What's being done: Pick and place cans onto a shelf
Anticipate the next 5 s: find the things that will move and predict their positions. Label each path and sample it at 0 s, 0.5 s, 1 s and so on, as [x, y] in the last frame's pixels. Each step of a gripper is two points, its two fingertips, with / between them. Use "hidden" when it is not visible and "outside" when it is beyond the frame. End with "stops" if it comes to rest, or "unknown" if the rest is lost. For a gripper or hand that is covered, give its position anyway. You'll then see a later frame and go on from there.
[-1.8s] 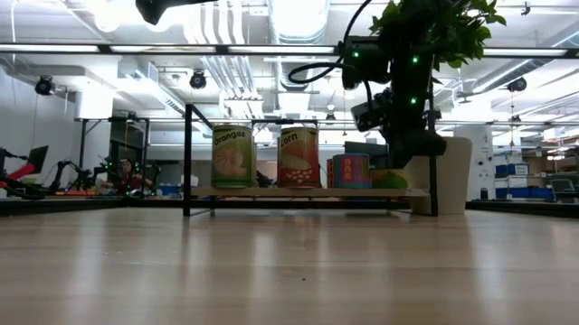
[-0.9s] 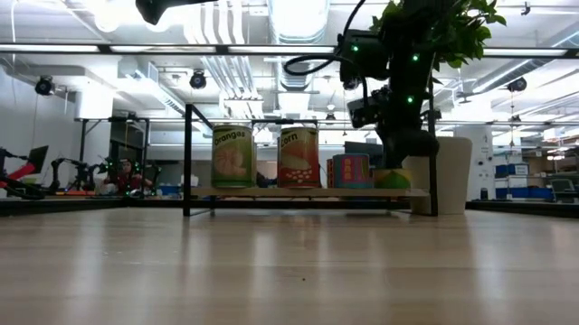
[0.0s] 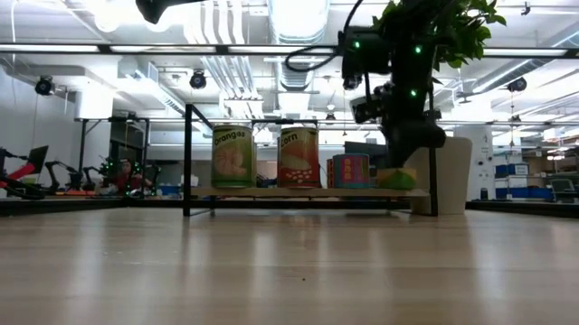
robot's right gripper: [391, 169]/[391, 169] [382, 134]/[382, 133] [395, 159]/[395, 159] [387, 163]/[386, 163] [380, 166]/[380, 166] [391, 172]/[391, 172] [392, 171]/[392, 171] [391, 171]/[391, 170] [376, 110]/[375, 110] [412, 27]/[412, 28] [432, 33]/[432, 33]

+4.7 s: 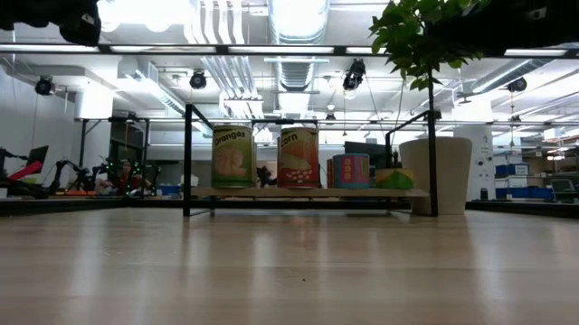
robot's left gripper: outside outside [98, 10]/[98, 10] [100, 32]/[100, 32] [103, 64]/[103, 64] [107, 85]/[107, 85] [107, 90]/[107, 90] stops
robot's right gripper: [425, 27]/[425, 27] [435, 37]/[434, 37] [442, 37]/[441, 37] [470, 52]/[469, 52] [465, 85]/[464, 86] [450, 97]/[450, 97] stops

